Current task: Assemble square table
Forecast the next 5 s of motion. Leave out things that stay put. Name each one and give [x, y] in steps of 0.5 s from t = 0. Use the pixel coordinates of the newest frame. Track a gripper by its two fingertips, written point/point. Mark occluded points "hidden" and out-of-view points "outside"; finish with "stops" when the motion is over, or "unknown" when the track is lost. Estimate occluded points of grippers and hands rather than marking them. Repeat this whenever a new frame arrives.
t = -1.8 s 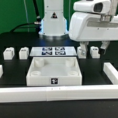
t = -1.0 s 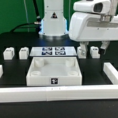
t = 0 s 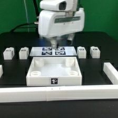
white square tabletop: [54, 71] [54, 71] [54, 71] [54, 71] [60, 72] [59, 72] [74, 74] [84, 76] [87, 77] stops
gripper: [57, 48]/[68, 45] [52, 52]/[58, 47] [57, 60]/[54, 56] [55, 66]/[53, 61] [54, 64]/[54, 63] [54, 64]/[54, 63] [65, 66]/[64, 66] [78, 68]/[78, 68] [79, 69]/[79, 68] [81, 71]/[78, 65] [81, 72]/[78, 65]

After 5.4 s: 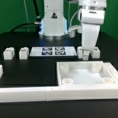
white table leg: [95, 52] [95, 52] [95, 52] [95, 52] [95, 52] [95, 52] [95, 52] [95, 52] [96, 52] [97, 52] [95, 43]
gripper: [85, 62]/[84, 56] [94, 50]/[100, 47] [91, 50]/[104, 48] [90, 49]/[107, 48] [93, 47]/[109, 47] [90, 47]/[107, 48] [90, 48]/[106, 50] [93, 50]/[108, 53] [92, 52]/[105, 54] [95, 52]/[102, 53] [93, 47]/[100, 48]

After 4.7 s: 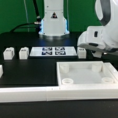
white table leg: [97, 52] [93, 37] [93, 34] [111, 33] [117, 40] [117, 43] [117, 45] [101, 49] [100, 49] [104, 55] [107, 62]
gripper: [95, 52]/[102, 53] [90, 38]/[98, 39] [90, 33]/[99, 33] [107, 29]/[117, 29] [115, 32]/outside [117, 31]/outside [113, 36]/outside [94, 40]/[106, 39] [94, 40]/[105, 40] [98, 46]/[109, 45] [101, 54]/[112, 54]

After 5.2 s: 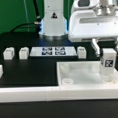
white table leg: [108, 64] [109, 66] [111, 68] [111, 69] [111, 69] [111, 69] [111, 69] [111, 69] [111, 69] [111, 69] [110, 69]
gripper: [103, 55]/[114, 55] [106, 58]/[117, 58] [106, 60]/[117, 60] [101, 61]/outside [99, 61]/outside [100, 60]/outside [100, 64]/outside [99, 60]/outside [99, 64]/outside [105, 65]/outside [105, 64]/[115, 67]

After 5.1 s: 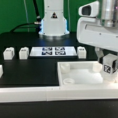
gripper: [104, 64]/[114, 67] [103, 63]/[108, 66] [100, 61]/[115, 67] [98, 61]/outside [98, 62]/outside [106, 63]/[117, 65] [108, 62]/[116, 65] [112, 62]/[116, 66] [106, 59]/outside [100, 61]/outside [98, 63]/outside

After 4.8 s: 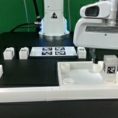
gripper: [99, 63]/outside [105, 64]/[117, 65] [105, 63]/[114, 66] [105, 63]/[108, 66] [102, 60]/[117, 68] [99, 61]/outside [104, 62]/outside [107, 63]/[117, 65] [109, 63]/[117, 66] [116, 64]/outside [107, 63]/outside

